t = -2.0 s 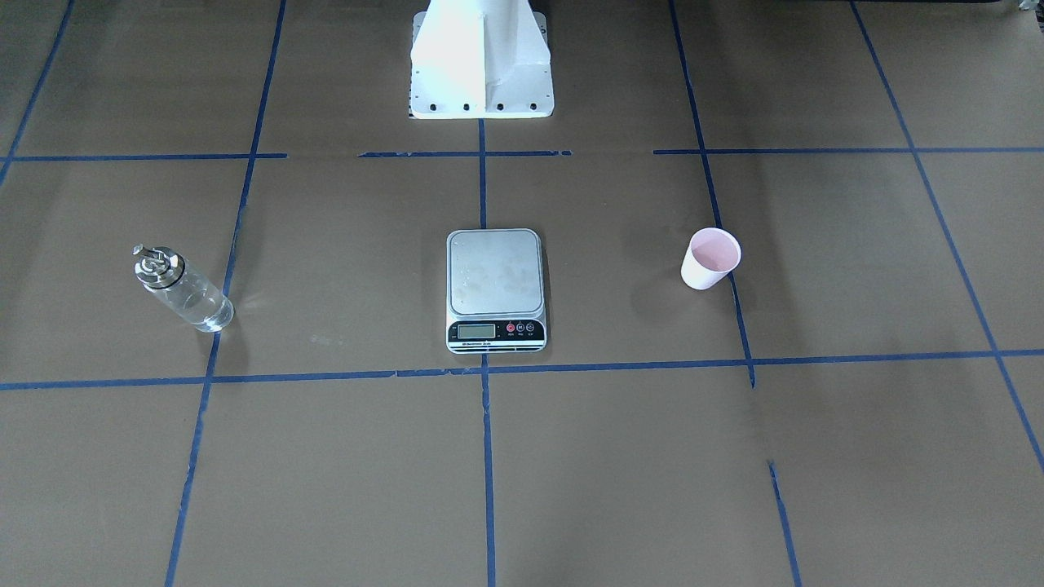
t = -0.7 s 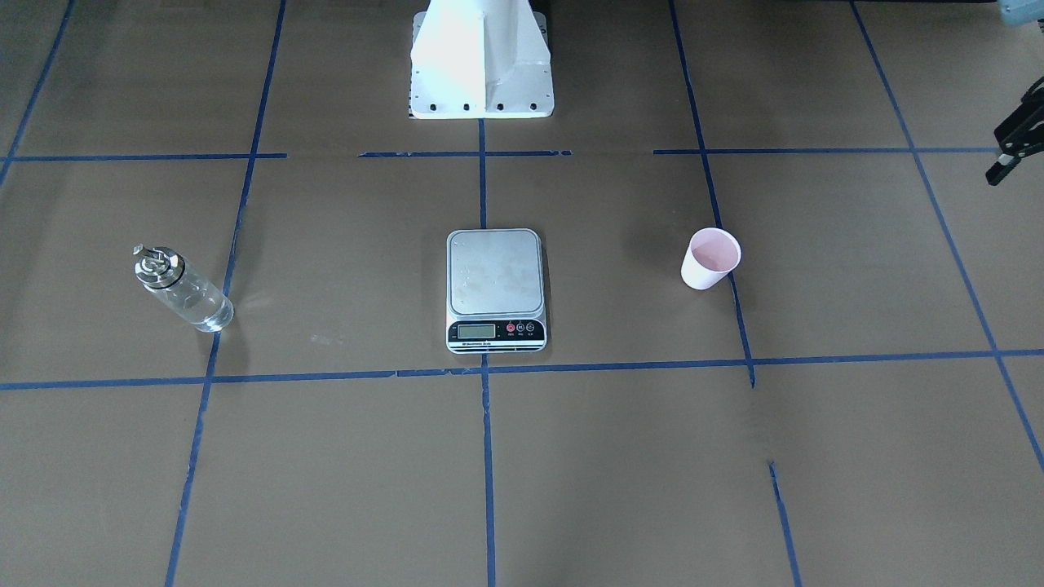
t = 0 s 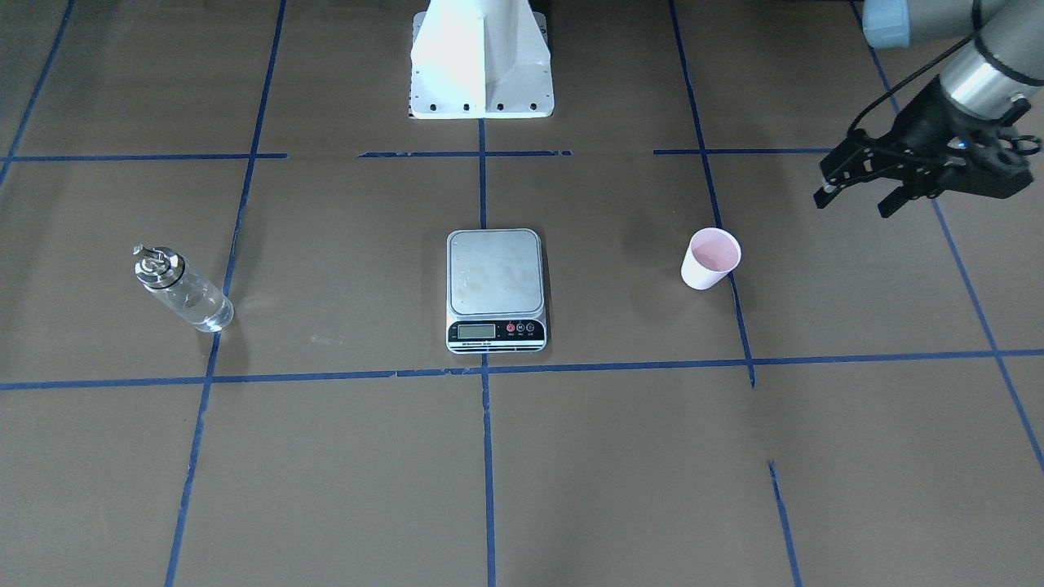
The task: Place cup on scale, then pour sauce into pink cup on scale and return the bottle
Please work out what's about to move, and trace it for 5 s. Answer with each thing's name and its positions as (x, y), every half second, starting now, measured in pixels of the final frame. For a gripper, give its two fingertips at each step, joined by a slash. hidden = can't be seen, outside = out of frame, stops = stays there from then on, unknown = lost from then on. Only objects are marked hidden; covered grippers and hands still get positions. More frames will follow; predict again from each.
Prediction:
pink cup: (710, 259) (710, 259) (710, 259) (707, 256) (701, 250) (691, 244) (632, 234) (573, 223) (523, 226) (491, 249) (489, 254)
robot's left gripper: (878, 213)/(818, 203) (792, 221)/(738, 229) (771, 231)/(719, 240) (764, 239)/(713, 248) (746, 235)/(699, 242) (718, 239)/(713, 239) (703, 211)/(702, 211) (625, 197)/(623, 197) (539, 216)/(537, 217) (514, 234)/(512, 235) (512, 237)/(510, 237)

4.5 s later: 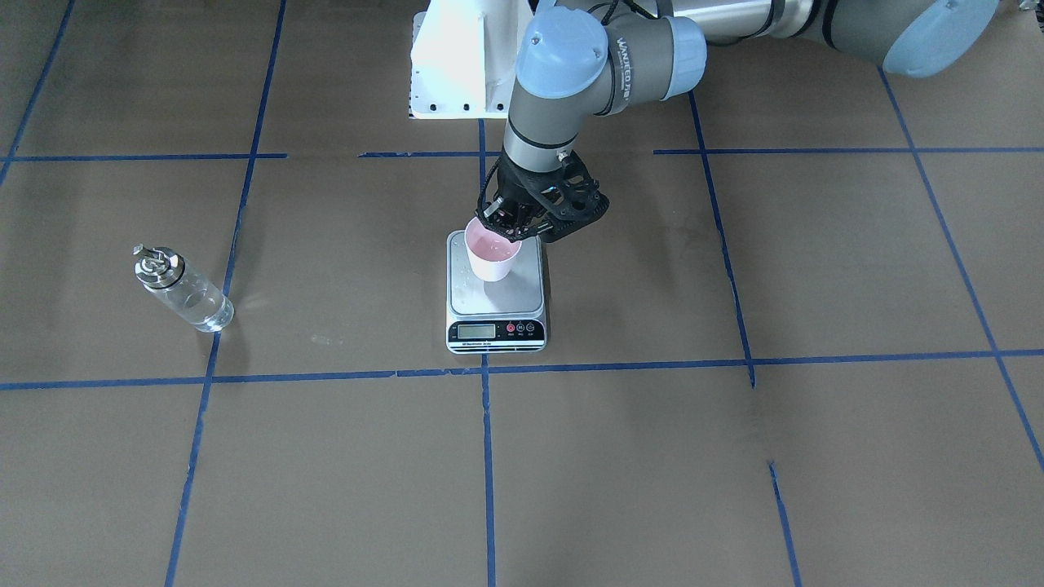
robot's left gripper: (514, 234)/(512, 235) (512, 237)/(510, 237) (509, 243)/(507, 245) (519, 234)/(492, 245) (551, 199)/(495, 216) (616, 187)/(556, 199) (684, 178)/(620, 185) (707, 174)/(643, 181) (777, 183)/(707, 182) (917, 204)/(836, 190) (976, 229)/(893, 209)
robot's right gripper: outside outside outside outside outside (33, 111)/outside (99, 113)/(30, 115) (131, 133)/(61, 134) (175, 162)/(107, 159) (189, 189)/(121, 186) (191, 220)/(128, 222)

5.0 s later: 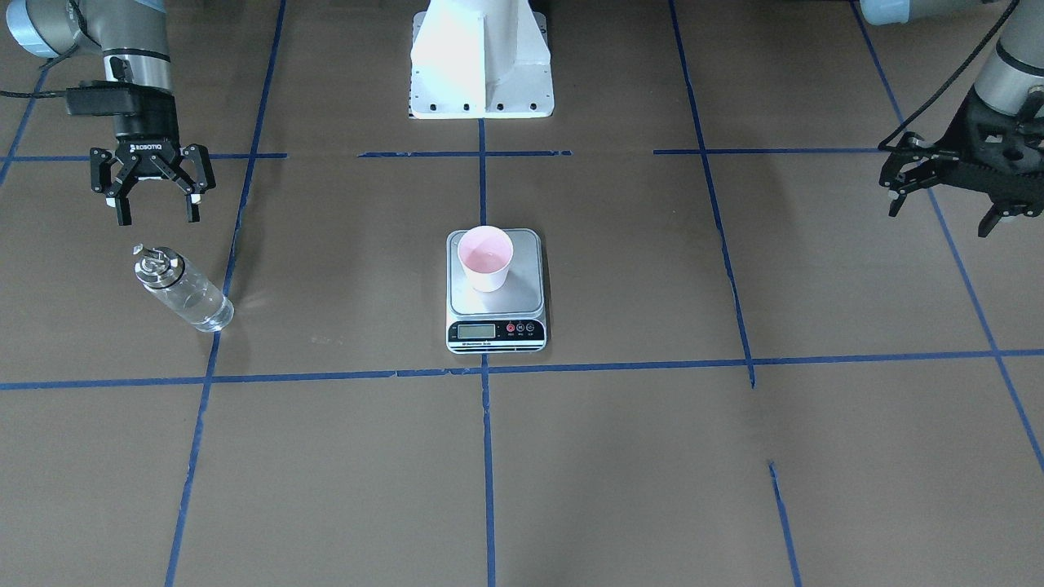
clear glass bottle with metal spout: (186, 290) (186, 290) (186, 290) (186, 290) (186, 290) (186, 290) (188, 292) (192, 286) (230, 271) (271, 255) (305, 243)
robot's left gripper: (976, 231)/(894, 212) (979, 241)/(898, 221) (980, 241)/(898, 222) (983, 241)/(901, 222) (986, 241)/(904, 222) (989, 240)/(906, 222) (991, 240)/(907, 221) (1001, 239)/(916, 221) (1003, 238)/(918, 221) outside/(964, 224) outside
robot's right gripper: (193, 222)/(129, 224) (219, 245)/(157, 247) (218, 250)/(154, 252) (211, 259)/(145, 259) (222, 288)/(155, 287) (214, 297)/(146, 296) (210, 309)/(161, 309) (217, 303)/(166, 306) (245, 294)/(187, 293) (308, 276)/(251, 276) (338, 261)/(286, 257)

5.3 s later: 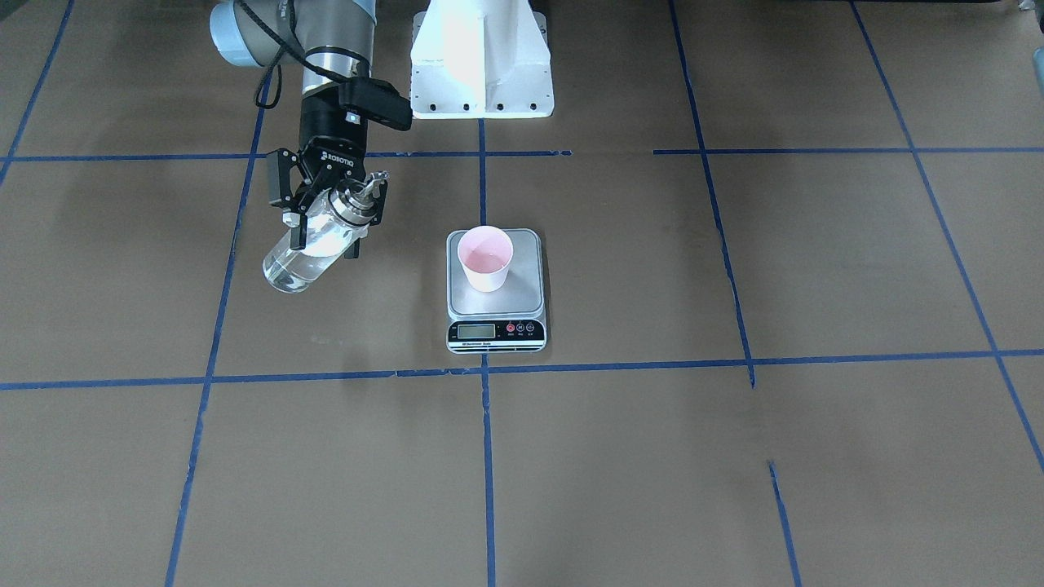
clear glass bottle with metal spout: (321, 238) (324, 237) (326, 237) (331, 241) (337, 247) (341, 249) (344, 248) (345, 247) (346, 246) (352, 244) (359, 243)
robot's right gripper: (346, 259)/(299, 251) (349, 263)/(311, 250) (345, 261)/(316, 245) (356, 270)/(335, 252) (352, 276)/(341, 256) (349, 274)/(343, 253) (353, 275)/(348, 253) (355, 274)/(352, 251) (355, 273)/(352, 251) (362, 269)/(359, 246) (373, 263)/(365, 240)

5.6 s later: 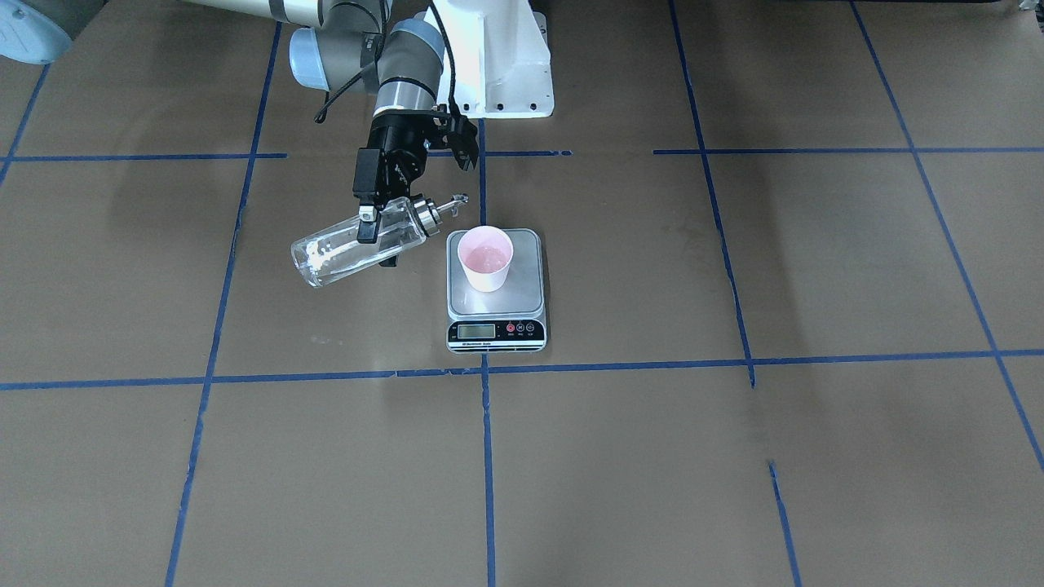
clear glass bottle with metal spout: (369, 241) (380, 233) (360, 236) (288, 256) (216, 277) (173, 289) (181, 285) (189, 282) (194, 282) stops
robot's right gripper: (385, 265)/(366, 244) (406, 254)/(367, 240) (404, 250)/(350, 249) (313, 286)/(256, 284) (221, 314)/(171, 305) (187, 311)/(142, 300) (201, 305)/(156, 294) (208, 304)/(163, 294) stops

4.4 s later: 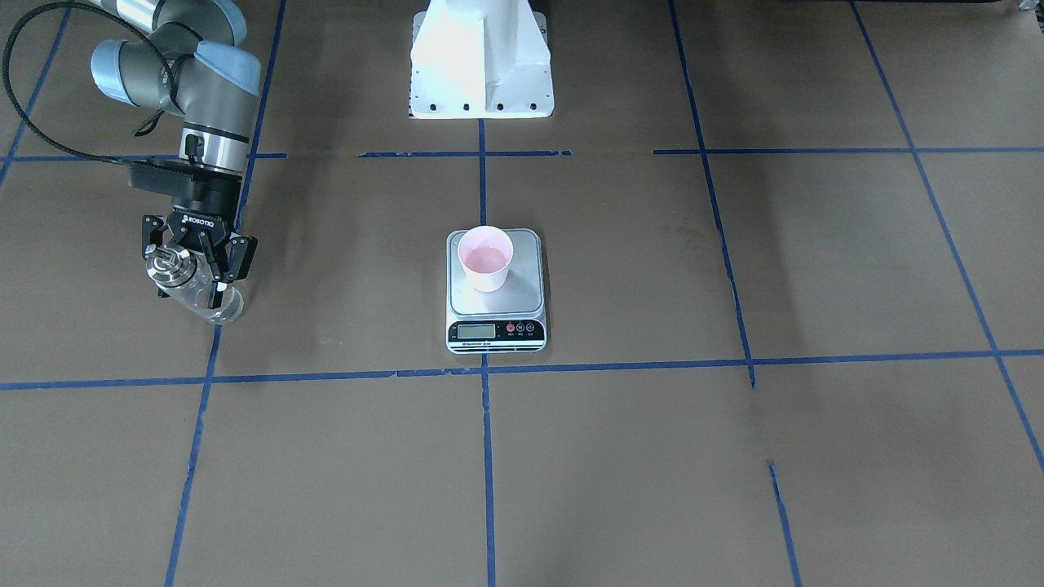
robot's right gripper: (211, 306)/(168, 296) (215, 305)/(172, 295) (211, 304)/(168, 294) (221, 299)/(161, 285) (220, 291)/(159, 277) (232, 249)/(172, 239) (219, 193)/(155, 186) (169, 140)/(88, 126) (89, 134)/outside outside outside

